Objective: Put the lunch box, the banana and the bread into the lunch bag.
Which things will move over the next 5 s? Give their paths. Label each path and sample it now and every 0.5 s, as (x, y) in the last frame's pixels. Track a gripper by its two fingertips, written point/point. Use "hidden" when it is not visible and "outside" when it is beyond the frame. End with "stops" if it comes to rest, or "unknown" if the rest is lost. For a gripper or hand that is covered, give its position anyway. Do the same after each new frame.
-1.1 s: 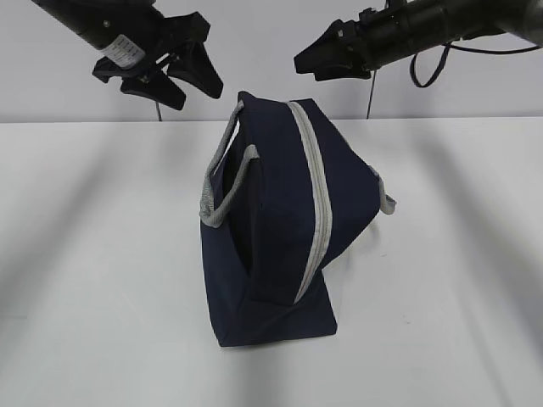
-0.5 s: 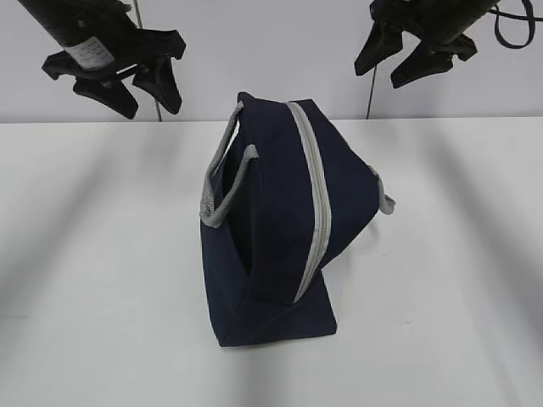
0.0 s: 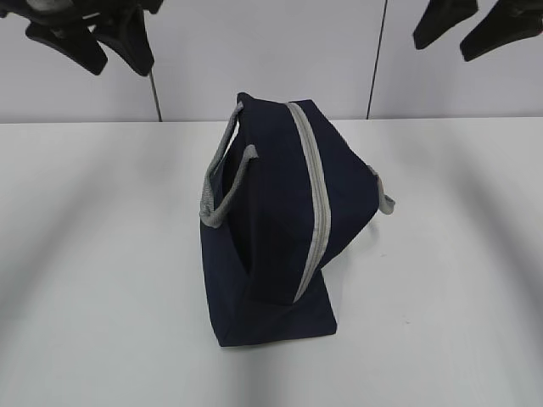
robot's left gripper: (106, 68)/(145, 68) (36, 58)/(79, 58) outside outside outside stops
robot's right gripper: (417, 46)/(457, 54) (513, 106)/outside outside outside outside stops

